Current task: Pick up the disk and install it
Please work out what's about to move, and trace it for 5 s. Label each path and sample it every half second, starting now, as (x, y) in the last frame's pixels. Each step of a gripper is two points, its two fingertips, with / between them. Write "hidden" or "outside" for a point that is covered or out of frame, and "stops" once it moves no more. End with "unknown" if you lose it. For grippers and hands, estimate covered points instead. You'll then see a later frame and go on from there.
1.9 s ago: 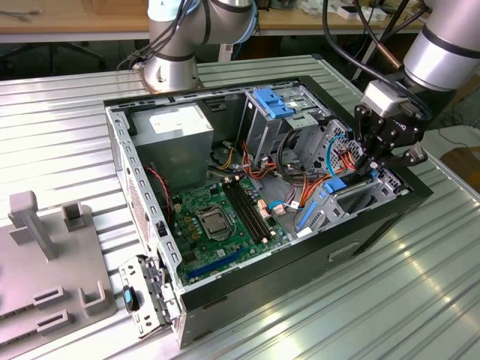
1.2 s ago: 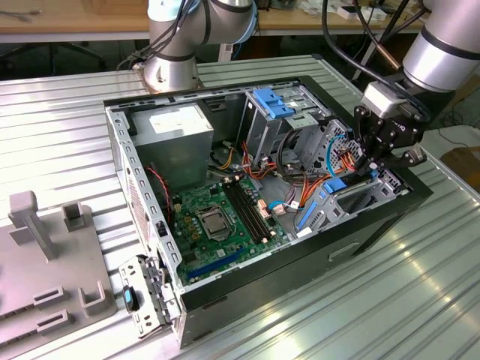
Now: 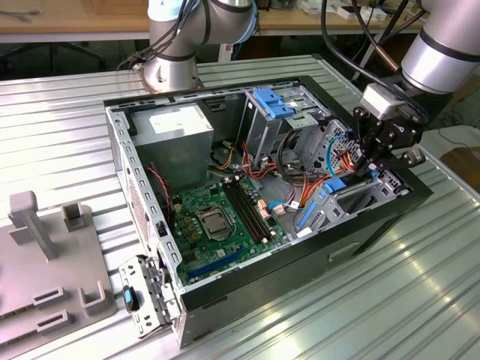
gripper: (360, 171)/(363, 174) (360, 168)/(365, 173) (363, 163)/(369, 169) (366, 166)/(366, 166) (366, 166)/(366, 166) (366, 166)/(366, 166) (370, 161)/(370, 161) (377, 152)/(377, 152) (378, 149)/(378, 150) (369, 143)/(369, 143) (370, 137)/(370, 137)

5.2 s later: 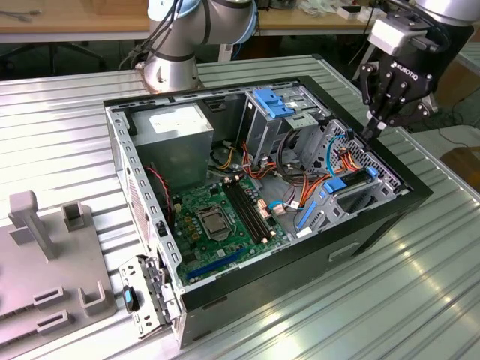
gripper: (371, 136)/(372, 136) (367, 131)/(376, 139) (361, 125)/(373, 134) (361, 123)/(374, 131) (356, 121)/(368, 128) (348, 121)/(360, 127) (348, 124)/(360, 131) (345, 125)/(357, 131) (346, 127)/(358, 133) (346, 129)/(358, 135) (351, 133)/(358, 135)

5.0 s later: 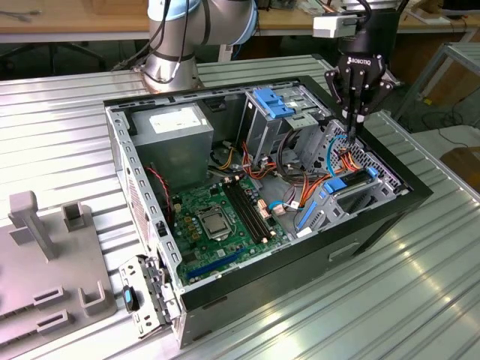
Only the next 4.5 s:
gripper: (351, 133)/(358, 135) (354, 135)/(357, 136) (353, 135)/(359, 137) (352, 138)/(359, 140) (356, 140)/(359, 141) (359, 143)/(363, 144) (358, 147)/(361, 148) (360, 155)/(364, 156) (358, 158)/(362, 159) (352, 156)/(355, 158)

